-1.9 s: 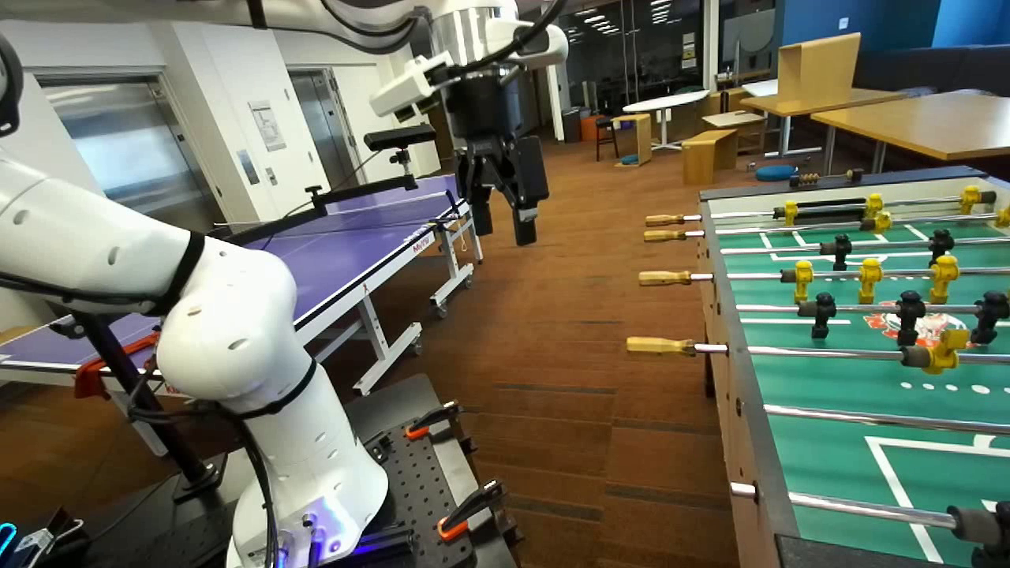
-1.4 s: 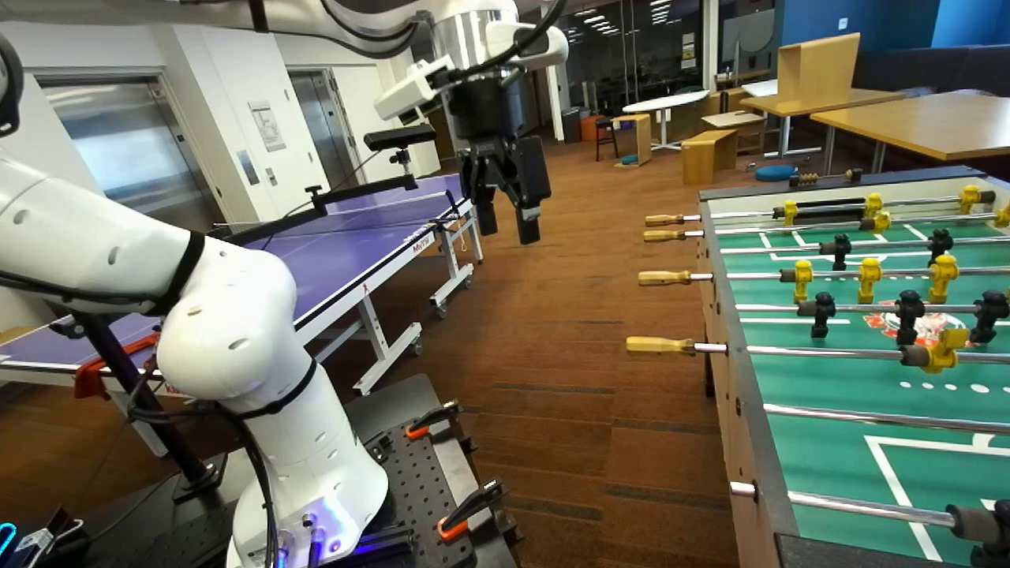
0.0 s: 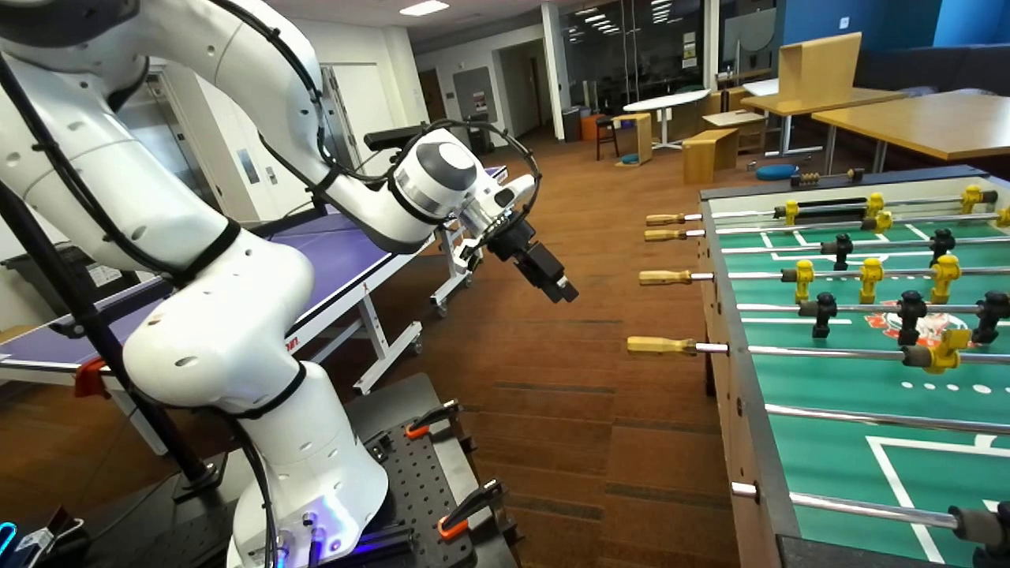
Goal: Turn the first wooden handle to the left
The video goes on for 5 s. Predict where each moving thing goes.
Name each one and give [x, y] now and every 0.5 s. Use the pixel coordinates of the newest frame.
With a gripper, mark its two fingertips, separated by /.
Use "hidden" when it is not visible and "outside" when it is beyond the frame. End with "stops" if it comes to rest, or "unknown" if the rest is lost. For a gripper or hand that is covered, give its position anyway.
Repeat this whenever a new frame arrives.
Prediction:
gripper: [574, 296]/[559, 298] [572, 292]/[556, 307] [578, 284]/[569, 318] [597, 321]/[591, 353] [599, 334]/[592, 364] [608, 319]/[606, 354] [617, 334]/[615, 370] [630, 333]/[630, 368] [638, 332]/[639, 366] [647, 340]/[648, 358] [648, 340]/[648, 356]

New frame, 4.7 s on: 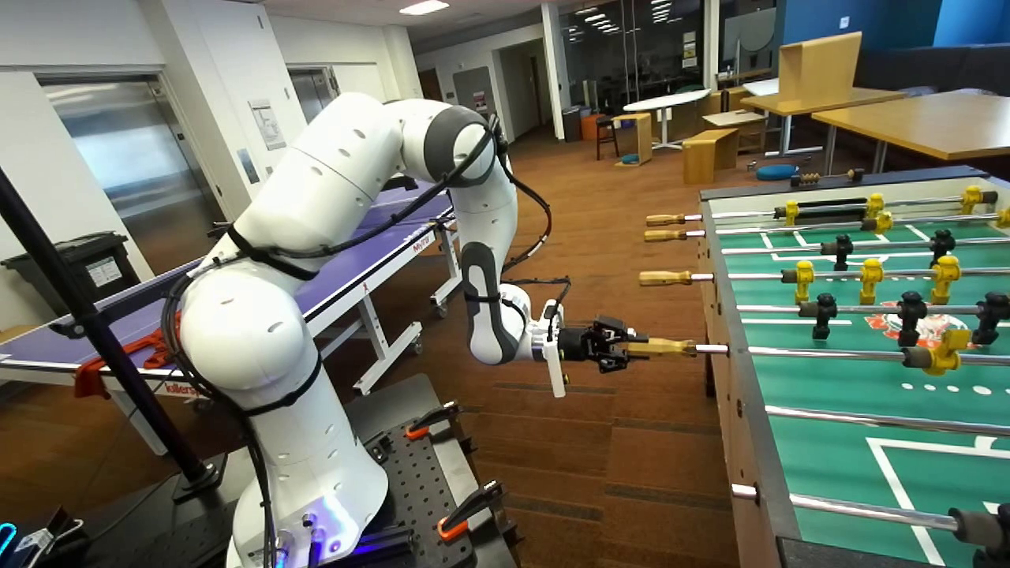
gripper: [648, 341]/[648, 356] [647, 339]/[647, 356] [647, 338]/[646, 357] [646, 340]/[645, 357] [646, 341]/[644, 357] [642, 343]/[642, 356] [643, 346]/[643, 353] [647, 350]/[648, 350] [647, 354]/[648, 346] [647, 356]/[648, 343] [635, 361]/[639, 334]

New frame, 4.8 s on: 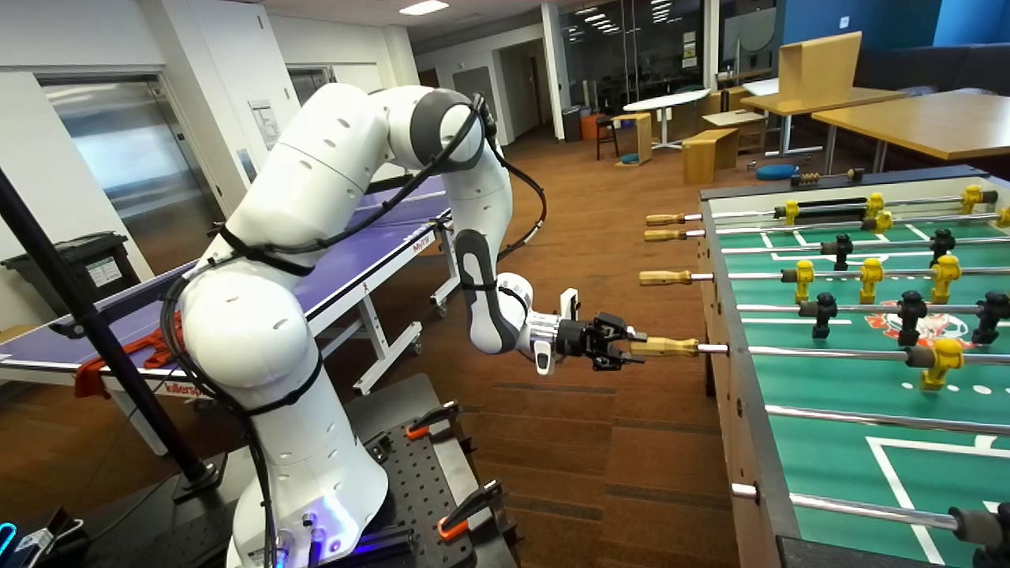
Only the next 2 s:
gripper: [644, 360]/[646, 341] [621, 354]/[626, 321] [607, 310]/[611, 280] [618, 275]/[623, 250] [609, 270]/[612, 258]

